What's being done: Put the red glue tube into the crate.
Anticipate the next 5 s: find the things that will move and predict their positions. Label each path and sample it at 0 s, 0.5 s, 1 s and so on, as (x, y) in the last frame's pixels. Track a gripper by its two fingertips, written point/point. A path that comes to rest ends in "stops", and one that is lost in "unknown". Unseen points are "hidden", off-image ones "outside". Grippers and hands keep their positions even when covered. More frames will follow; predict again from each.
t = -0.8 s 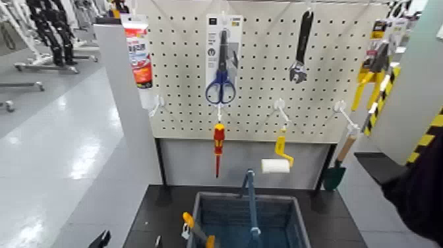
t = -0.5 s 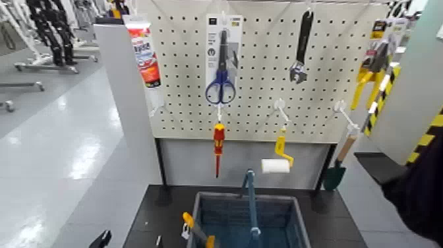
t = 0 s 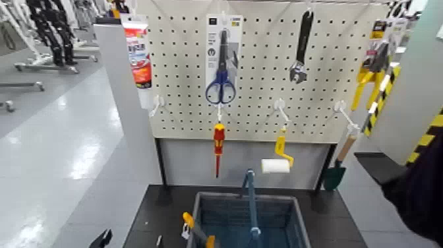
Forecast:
red and white glue tube: (140, 60) (143, 59) (141, 59) (140, 59) (143, 59) (144, 59) (143, 59) (141, 59) (143, 58) (148, 55) (152, 46)
robot's left gripper: (111, 234)/(161, 241) (110, 224)/(159, 233) (110, 186)/(155, 196) (104, 150)/(146, 160) (107, 115)/(144, 125) (111, 85)/(144, 97) (121, 62)/(149, 76) (132, 57)/(154, 70) (148, 60)/(155, 64) (151, 57)/(153, 58) (153, 47)/(155, 49)

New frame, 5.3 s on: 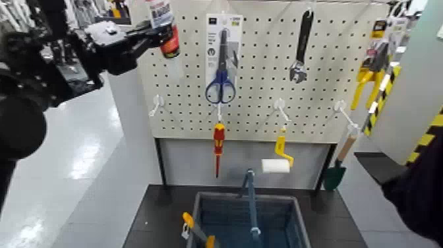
red and white glue tube: (165, 26) (192, 46) (215, 96) (225, 151) (228, 180) (228, 188) (232, 216) (248, 243) (256, 246) stops
robot's left gripper: (168, 26)/(170, 28) (197, 46)/(200, 47) (218, 99)/(220, 100) (227, 151)/(229, 151) (230, 177)/(231, 178) (231, 188)/(232, 189) (225, 189)/(233, 193) (214, 185)/(230, 195) (198, 173)/(221, 188) (145, 185)/(183, 201) (114, 222)/(163, 232)

